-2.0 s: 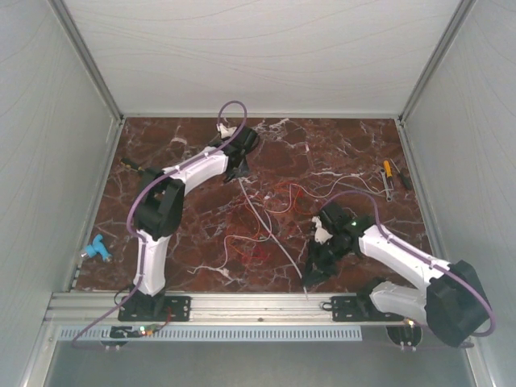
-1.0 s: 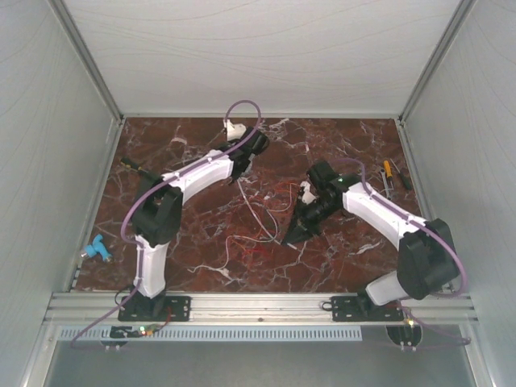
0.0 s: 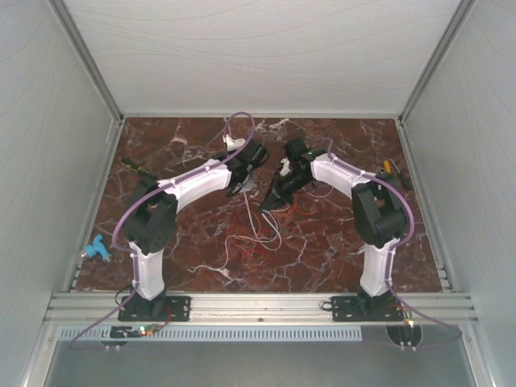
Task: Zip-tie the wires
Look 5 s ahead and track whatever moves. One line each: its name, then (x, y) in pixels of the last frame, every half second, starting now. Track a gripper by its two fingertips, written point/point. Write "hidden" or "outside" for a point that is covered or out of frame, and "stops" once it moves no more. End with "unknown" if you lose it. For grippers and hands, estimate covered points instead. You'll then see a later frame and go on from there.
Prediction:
white zip tie: (261, 227) (261, 226) (260, 223) (258, 219) (264, 217) (273, 215) (281, 213) (285, 211) (287, 204) (284, 199) (283, 197)
robot's left gripper: (244, 189)/(244, 189) (246, 191)/(246, 191) (240, 183)/(240, 183) (239, 187)/(239, 187) (241, 186)/(241, 186) (238, 187)/(243, 186) (233, 183)/(244, 181) (223, 183)/(237, 181) (221, 173)/(236, 171) (219, 178)/(236, 178) (216, 182)/(237, 181)
robot's right gripper: (258, 211)/(258, 211) (250, 210)/(250, 210) (246, 198)/(246, 198) (240, 200)/(240, 200) (237, 205)/(237, 205) (239, 209)/(239, 209) (240, 210)/(240, 210) (241, 207)/(241, 207) (241, 183)/(241, 183) (244, 174)/(244, 174) (244, 169)/(244, 169)

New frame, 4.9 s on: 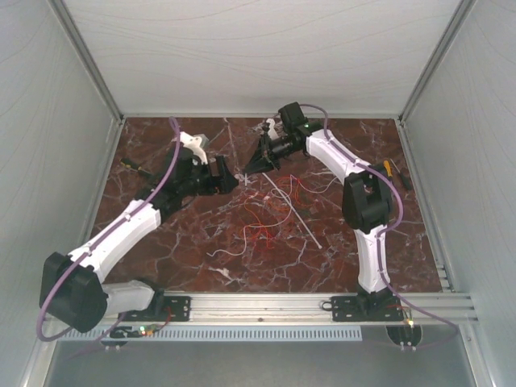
white zip tie: (282, 196) (289, 205) (295, 214) stops
robot's left gripper: (216, 182)/(238, 181) (217, 183)/(238, 182) (211, 189)/(232, 188) (211, 196)/(228, 194) (218, 198)/(233, 196) (218, 209)/(232, 207) stops
robot's right gripper: (244, 172)/(244, 172) (243, 162)/(243, 162) (237, 161)/(250, 176) (273, 159)/(295, 167) (327, 215)/(353, 220) (348, 230)/(365, 244) (359, 251)/(363, 255) (361, 250)/(364, 253) (363, 243)/(366, 246) (365, 249)/(366, 250) (363, 249)/(365, 251)

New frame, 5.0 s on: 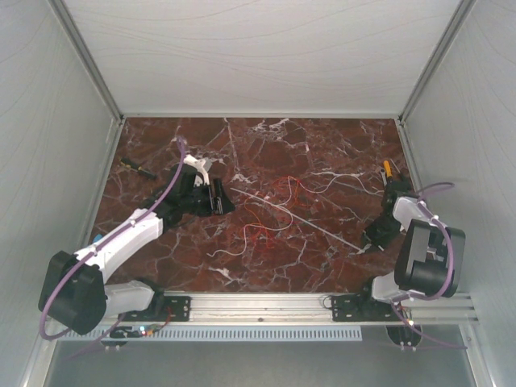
white zip tie: (298, 216) (299, 211) (300, 206) (304, 203) (314, 210) (332, 206) (343, 176) (354, 141) (329, 134) (303, 129) (281, 125)
robot's left gripper: (221, 209)/(234, 208) (222, 209)/(235, 207) (222, 209)/(235, 207) (223, 204)/(236, 203) (228, 196)/(240, 195) (230, 194)/(242, 192) (234, 185)/(246, 183) (236, 182)/(248, 179) (232, 155)/(249, 161) (235, 124)/(251, 147) (252, 113)/(264, 135)
robot's right gripper: (363, 249)/(365, 251) (361, 249)/(364, 251) (363, 251)/(363, 251) (363, 238)/(363, 238) (374, 250)/(374, 250) (386, 241)/(386, 241) (387, 206)/(387, 206) (397, 174)/(397, 174) (381, 153)/(381, 153) (339, 152)/(339, 152) (328, 158)/(328, 158)

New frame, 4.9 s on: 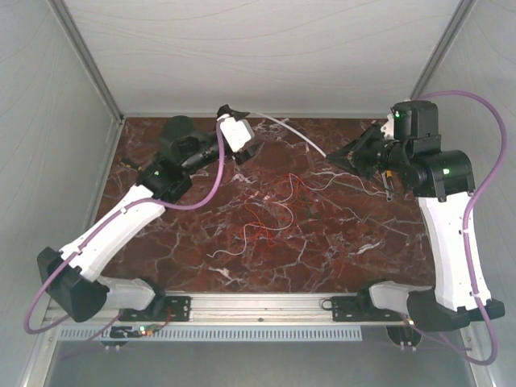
white zip tie: (281, 125) (283, 127) (281, 126) (276, 121) (265, 115) (246, 110) (239, 108) (232, 107) (220, 117) (222, 114) (225, 118)
robot's left gripper: (251, 114)/(264, 138) (257, 108)/(265, 122) (261, 112)/(270, 131) (270, 117)/(270, 117) (262, 109)/(262, 109) (247, 107)/(247, 107) (255, 115)/(255, 115) (242, 106)/(242, 106) (222, 113)/(222, 113) (225, 108)/(225, 108) (227, 111)/(227, 111)
robot's right gripper: (327, 158)/(327, 158) (328, 158)/(328, 158) (327, 158)/(327, 158) (326, 157)/(326, 157) (320, 143)/(335, 158) (323, 159)/(339, 163) (283, 171)/(288, 163) (269, 168)/(275, 158) (306, 191)/(323, 191) (308, 206)/(323, 209) (307, 206)/(323, 210)

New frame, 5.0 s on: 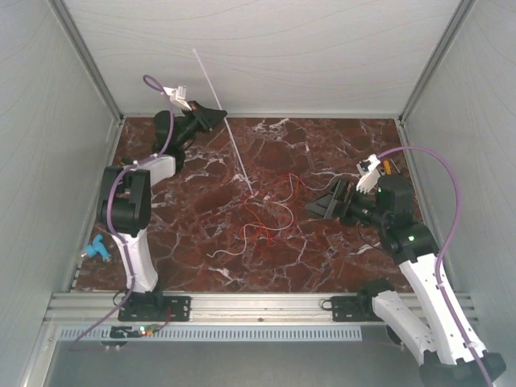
white zip tie: (225, 119) (227, 128) (229, 137) (235, 137) (237, 136) (245, 146) (253, 159) (259, 171) (265, 183) (269, 196) (273, 210)
robot's left gripper: (227, 112)/(227, 112) (233, 137)/(233, 137) (228, 127)/(228, 127) (234, 131)/(234, 131) (235, 124)/(235, 124) (247, 138)/(247, 138) (254, 150)/(254, 150) (263, 157)/(263, 157) (266, 167)/(266, 167) (268, 185)/(268, 185) (277, 197)/(277, 197)
robot's right gripper: (307, 206)/(323, 210) (313, 204)/(329, 211) (315, 206)/(330, 214) (315, 208)/(330, 216) (316, 208)/(332, 215) (317, 207)/(333, 215) (317, 209)/(332, 218) (315, 221)/(327, 233) (313, 228)/(322, 240) (302, 246)/(312, 257) (300, 261)/(312, 268)

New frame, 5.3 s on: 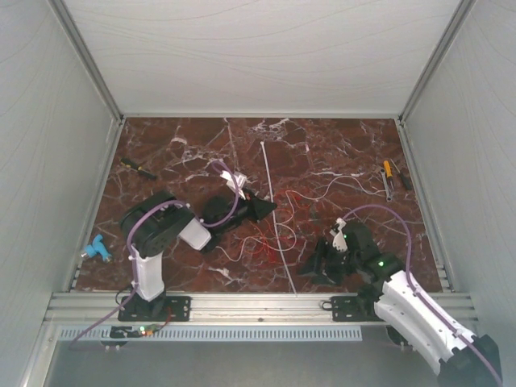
white zip tie: (275, 219) (273, 220) (270, 221) (270, 222) (270, 223) (268, 223) stops
robot's left gripper: (277, 204)/(277, 204) (274, 208)/(274, 208) (272, 208)/(272, 208) (275, 211)/(275, 211) (271, 211)/(271, 211) (269, 212)/(269, 212) (266, 214)/(266, 214) stops
robot's right gripper: (298, 274)/(309, 281) (294, 292)/(303, 297) (290, 287)/(297, 291) (294, 294)/(301, 296) (294, 297)/(302, 298) (293, 298)/(298, 298) (293, 297)/(294, 297) (293, 297)/(293, 297) (291, 296)/(297, 297) (291, 298)/(292, 298) (292, 297)/(292, 297)

